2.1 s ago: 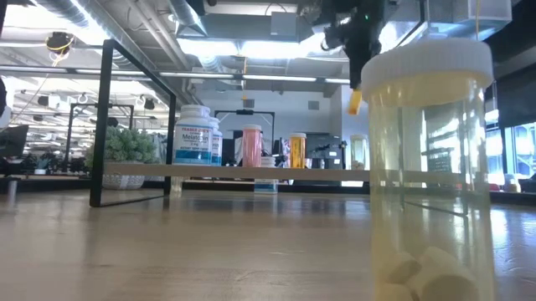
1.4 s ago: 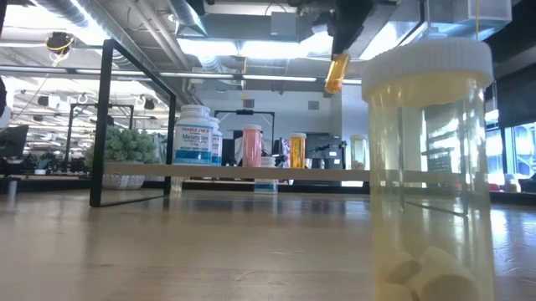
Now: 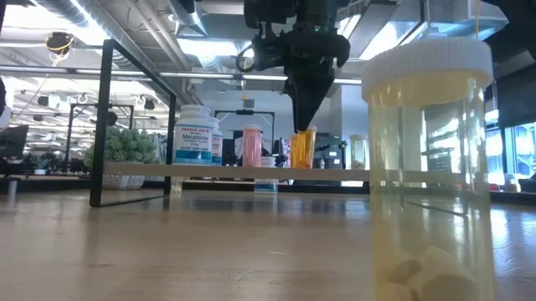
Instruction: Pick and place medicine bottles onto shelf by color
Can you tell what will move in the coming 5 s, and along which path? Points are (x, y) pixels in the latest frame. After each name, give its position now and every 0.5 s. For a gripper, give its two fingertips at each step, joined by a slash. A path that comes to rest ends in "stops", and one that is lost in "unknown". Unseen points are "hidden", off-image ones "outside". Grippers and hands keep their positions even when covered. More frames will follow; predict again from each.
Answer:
robot's left gripper: (196, 13)/(202, 2) (196, 13)/(202, 2) (196, 13)/(202, 2) (196, 13)/(202, 2) (186, 2)/outside outside outside outside outside outside outside
robot's right gripper: (302, 129)/(300, 132) (300, 129)/(298, 132) (298, 128)/(295, 132) (308, 119)/(305, 123) (313, 40)/(311, 51) outside outside outside outside outside outside

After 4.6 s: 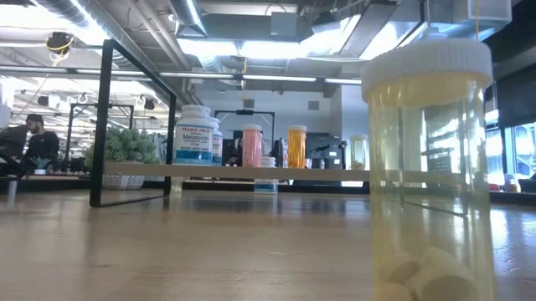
pale yellow pill bottle: (430, 177) (430, 177) (430, 177) (430, 177) (430, 177) (430, 177) (430, 177) (430, 177) (426, 179) (420, 181) (415, 182)
robot's left gripper: outside outside outside outside outside outside (326, 31)/outside (367, 107)/outside (362, 148)/(503, 13) (370, 155)/outside (381, 145)/(490, 56)

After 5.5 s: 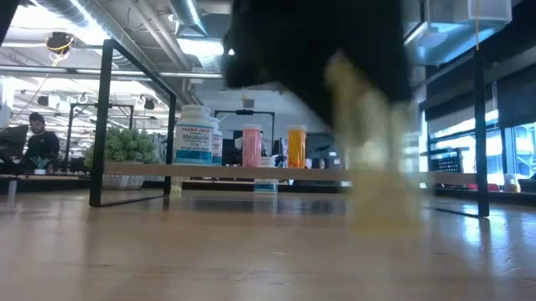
pale yellow pill bottle: (377, 140) (361, 96) (346, 52) (337, 40) (347, 66) (356, 92) (367, 116) (368, 132) (367, 139) (368, 144) (368, 150)
robot's left gripper: (372, 99)/(401, 65) outside outside (333, 39)/(340, 28) (341, 49)/(347, 42) (366, 81)/(372, 75) (363, 107)/(368, 104) (369, 128)/(375, 125) (366, 130)/(372, 128) (370, 138)/(376, 136) (367, 142)/(373, 140)
robot's right gripper: outside outside outside outside (411, 14)/(412, 29) (411, 6)/(412, 22) outside/(420, 12) stops

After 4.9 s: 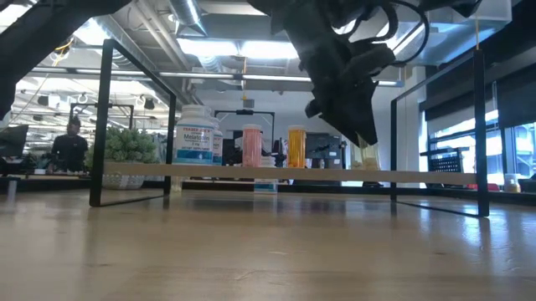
robot's left gripper: (368, 142)/(374, 140) (365, 143)/(371, 141) (363, 143)/(373, 141) (363, 140)/(373, 137) (364, 136)/(374, 133) (358, 103)/(367, 100) (326, 82)/(334, 78) (295, 54)/(302, 50) (252, 30)/(258, 25) (222, 37)/(230, 32) (181, 79)/(193, 76)

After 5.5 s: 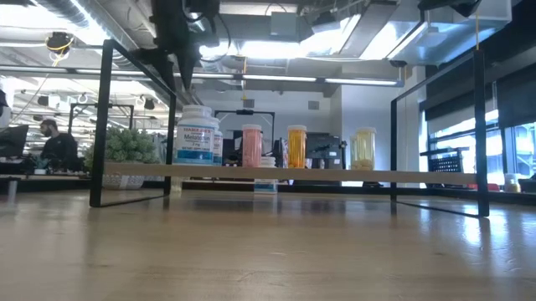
robot's left gripper: (177, 94)/(189, 91) (175, 102)/(187, 99) (176, 102)/(188, 98) (176, 117)/(187, 114) (178, 121)/(189, 119) (181, 136)/(192, 135) (179, 137)/(191, 135) (174, 137)/(185, 137) (175, 137)/(185, 137) (177, 142)/(189, 142) (174, 162)/(186, 162)
robot's right gripper: outside/(421, 9) outside/(420, 9) outside/(420, 9) (400, 2)/(403, 10) (393, 25)/(400, 29) (392, 35)/(398, 39) stops

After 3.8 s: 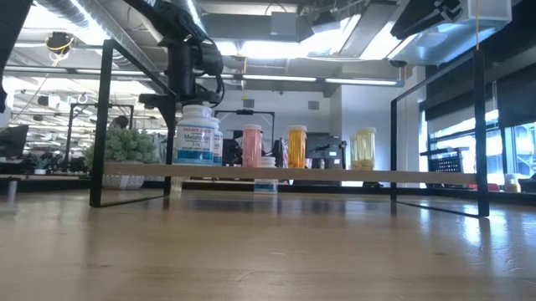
robot's left gripper: (175, 137)/(186, 137) (174, 138)/(186, 137) (175, 157)/(187, 158) (173, 166)/(184, 168) (174, 167)/(185, 170) (172, 167)/(182, 170) (173, 168)/(183, 170) (174, 168)/(183, 169) (175, 168)/(181, 169) (175, 168)/(181, 169) (177, 141)/(182, 142)

